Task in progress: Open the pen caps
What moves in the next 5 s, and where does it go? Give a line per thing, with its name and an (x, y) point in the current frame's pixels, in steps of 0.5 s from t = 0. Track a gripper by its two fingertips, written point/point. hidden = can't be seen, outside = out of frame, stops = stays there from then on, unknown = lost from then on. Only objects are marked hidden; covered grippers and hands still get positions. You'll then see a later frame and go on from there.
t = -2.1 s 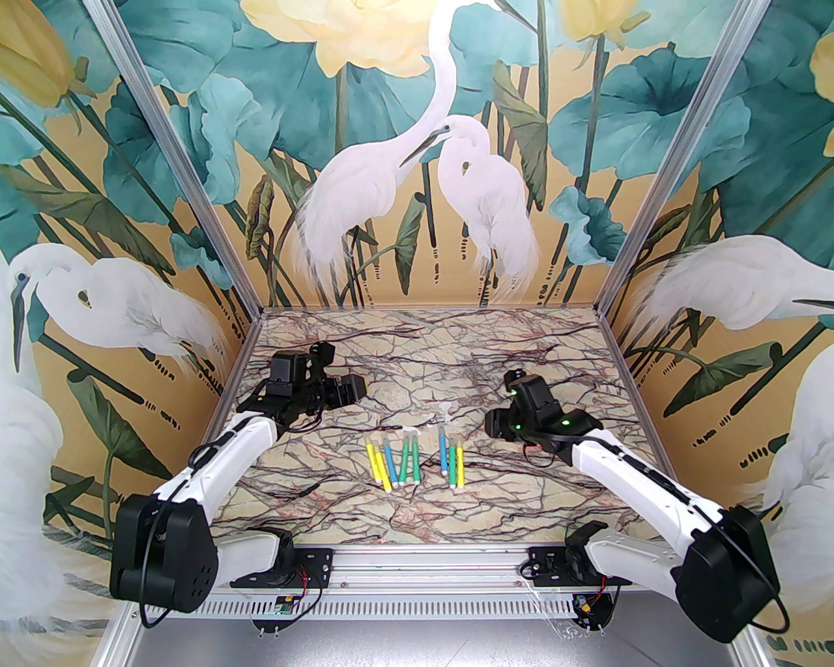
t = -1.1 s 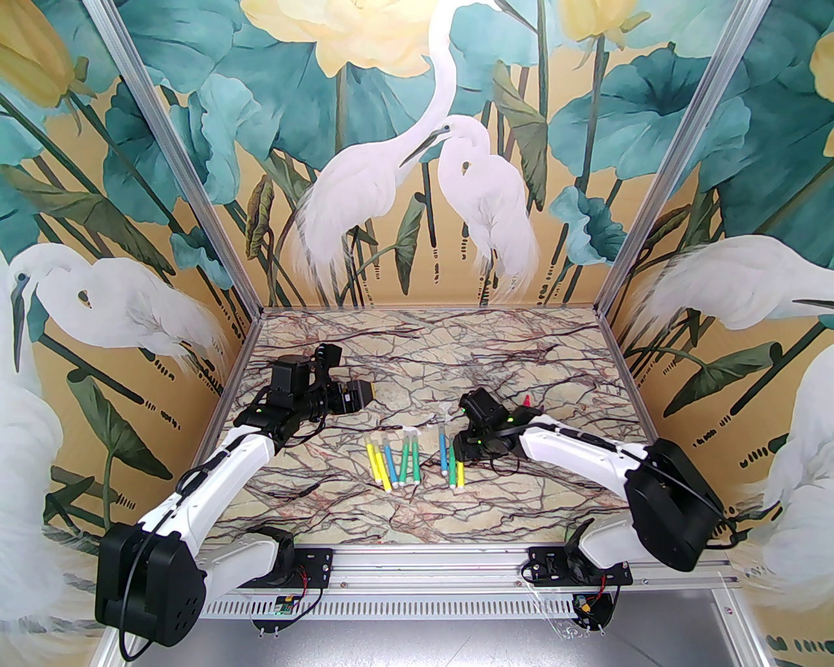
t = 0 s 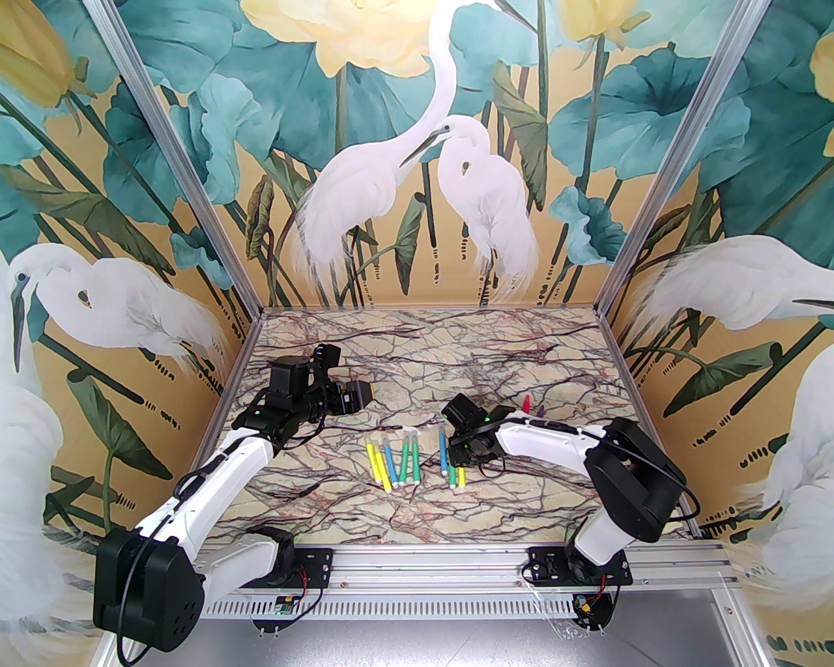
yellow highlighter pen: (460, 466) (463, 466) (466, 466) (467, 461) (463, 452) (451, 445) (438, 441) stops
clear pen cap: hidden hidden hidden hidden hidden (442, 416) (428, 413) stops
left gripper: (373, 390)/(373, 395) (373, 390)/(373, 395) (373, 390)/(373, 395) (373, 390)/(373, 395) (379, 393)/(379, 398) (397, 398)/(396, 404) (413, 402)/(411, 407) (424, 406)/(421, 412) (433, 409)/(430, 414) (436, 406)/(432, 411) (437, 403)/(434, 407)
right gripper: (453, 459)/(464, 457) (457, 461)/(467, 459) (460, 462)/(469, 460) (463, 458)/(469, 456) (458, 447)/(464, 445) (445, 439)/(450, 435) (433, 435)/(436, 432) stops

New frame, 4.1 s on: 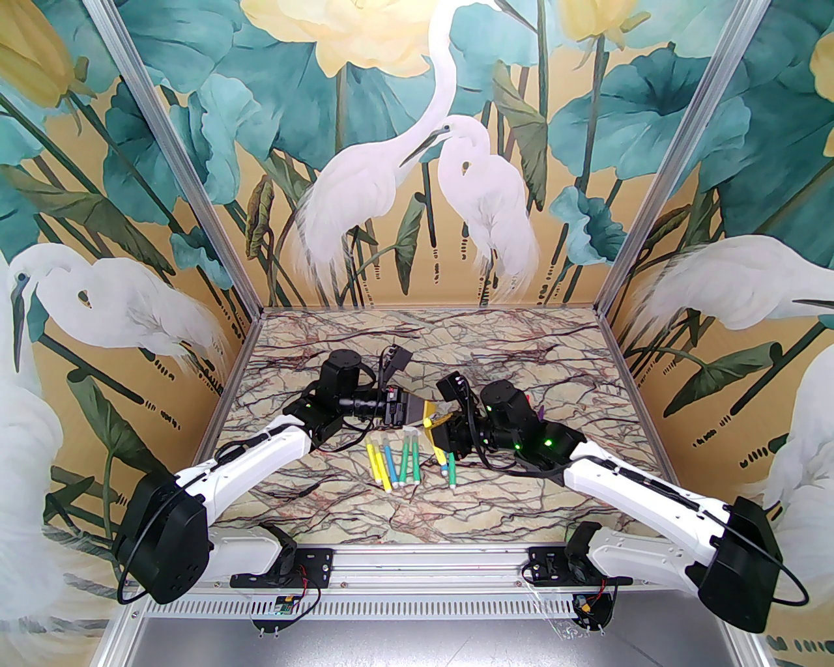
yellow highlighter pen: (435, 439) (436, 437) (436, 435) (437, 434) (437, 434) (438, 439) (440, 444) (451, 437) (474, 423) hidden hidden
clear pen cap: (426, 412) (427, 409) (427, 407) (427, 405) (427, 405) (420, 393) (410, 379) (396, 382) hidden hidden hidden
left gripper: (435, 409)/(431, 414) (436, 406)/(433, 410) (437, 402)/(434, 406) (438, 399)/(435, 403) (438, 399)/(435, 403) (427, 387)/(425, 391) (413, 374)/(412, 378) (397, 378)/(396, 382) (378, 386)/(378, 390) (363, 393)/(365, 396) (356, 398)/(359, 400)
right gripper: (429, 434)/(431, 430) (429, 435)/(431, 431) (429, 436)/(430, 432) (429, 438)/(430, 432) (428, 438)/(429, 432) (430, 444)/(431, 439) (433, 452)/(435, 446) (443, 445)/(446, 441) (466, 431)/(470, 428) (483, 425)/(489, 423) (496, 422)/(502, 421)

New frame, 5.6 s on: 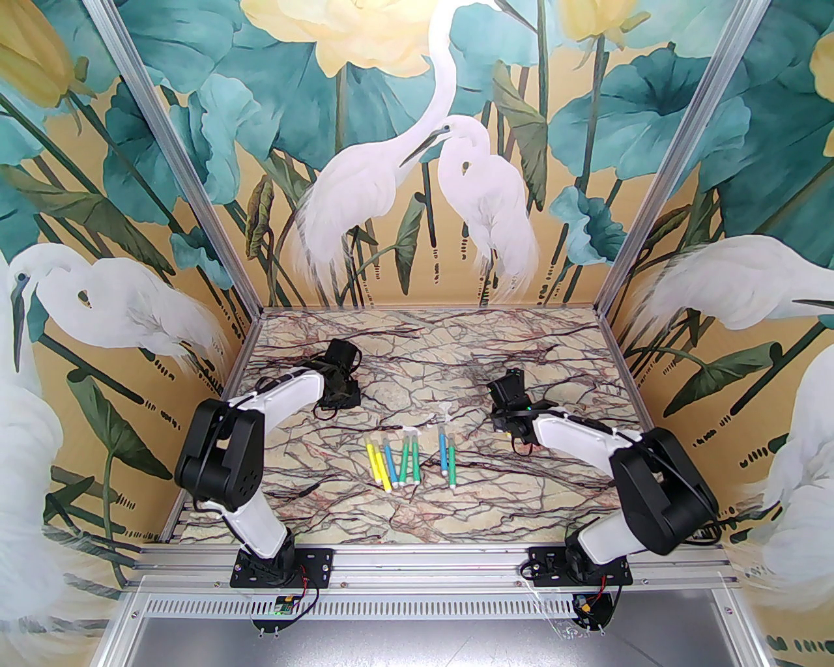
right gripper: (504, 422)/(511, 422) (506, 423)/(514, 423) (508, 425)/(517, 425) (506, 425)/(519, 425) (500, 418)/(510, 417) (493, 411)/(501, 410) (468, 431)/(476, 429) (450, 454)/(459, 452) (448, 461)/(458, 459) (447, 467)/(459, 466) (451, 467)/(461, 466)

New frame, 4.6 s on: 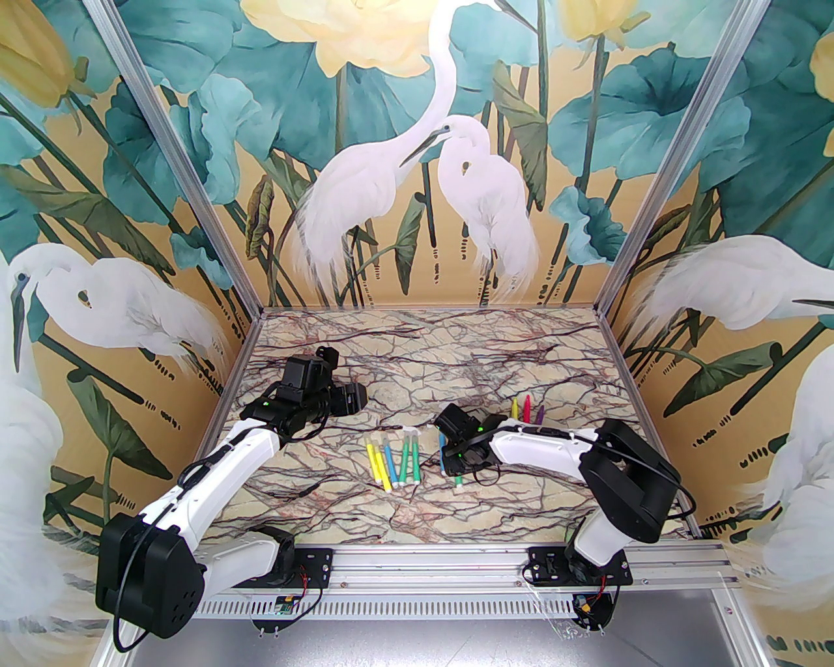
green highlighter pen: (455, 466) (456, 466) (456, 465) (459, 454) (455, 436) (449, 433) (442, 433) stops
clear pen cap: hidden hidden hidden hidden (444, 408) (439, 408) (432, 408) stops
left gripper: (366, 392)/(366, 397) (366, 392)/(366, 397) (366, 392)/(366, 397) (372, 392)/(372, 397) (389, 391)/(388, 397) (405, 393)/(403, 400) (421, 396)/(418, 403) (433, 399)/(430, 406) (435, 399)/(432, 405) stops
right gripper: (450, 466)/(460, 465) (452, 468)/(461, 466) (453, 469)/(461, 466) (455, 457)/(461, 455) (450, 442)/(455, 438) (444, 439)/(448, 435) (438, 439)/(441, 435) (434, 439)/(437, 435) (434, 438)/(437, 434) (431, 436)/(433, 431) (427, 435)/(428, 430)

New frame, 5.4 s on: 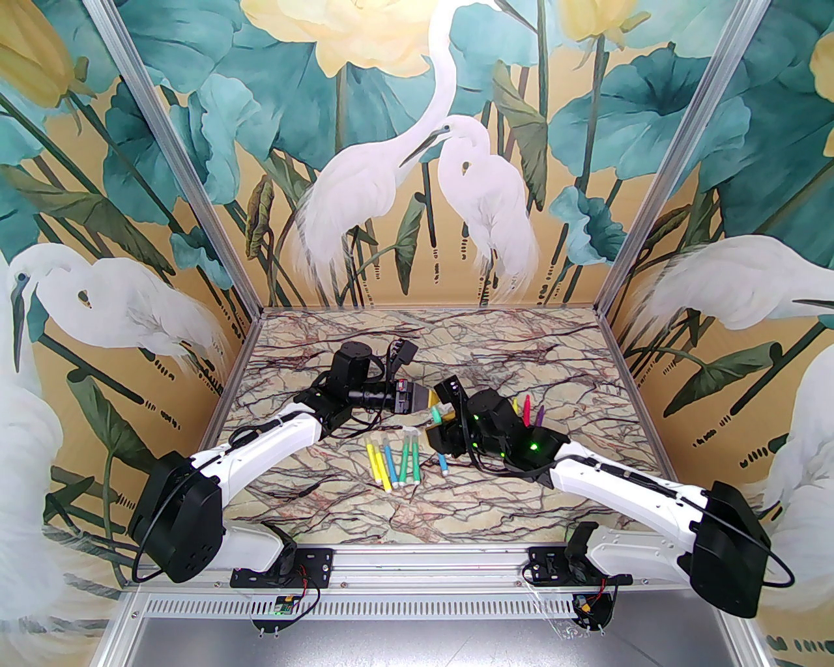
green highlighter pen: (442, 430) (443, 430) (444, 431) (444, 431) (448, 436) (450, 440) (463, 432) (481, 418) hidden hidden hidden
clear pen cap: (433, 403) (434, 403) (435, 404) (431, 404) (410, 387) (401, 378) (391, 384) hidden hidden hidden hidden
left gripper: (439, 396)/(437, 401) (440, 396)/(437, 403) (442, 396)/(438, 403) (437, 397)/(434, 401) (414, 380)/(413, 384) (405, 371)/(404, 375) (394, 380)/(392, 384) (377, 387)/(377, 391) (369, 393)/(371, 396) stops
right gripper: (426, 434)/(427, 430) (429, 434)/(431, 429) (431, 434)/(433, 429) (431, 435)/(433, 430) (437, 443)/(439, 439) (440, 448)/(443, 444) (451, 440)/(455, 436) (470, 425)/(476, 422) (480, 423)/(486, 422) (486, 423)/(493, 423) (493, 423)/(499, 423)

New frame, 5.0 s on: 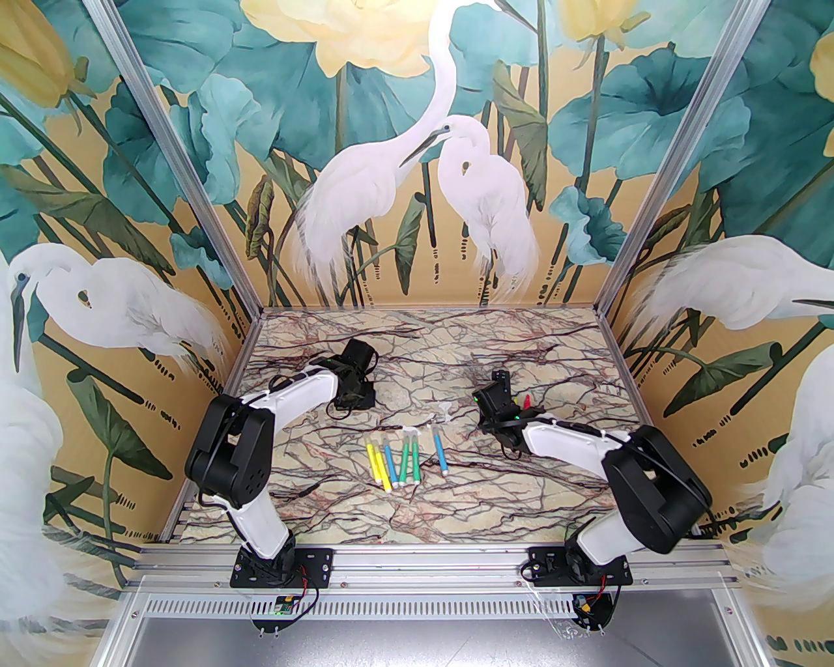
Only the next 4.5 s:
right gripper: (493, 423)/(499, 423) (495, 425)/(502, 425) (497, 426)/(505, 426) (496, 426)/(507, 426) (495, 425)/(508, 425) (495, 422)/(507, 422) (485, 417)/(495, 417) (460, 424)/(469, 422) (446, 434)/(455, 432) (440, 444)/(449, 441)

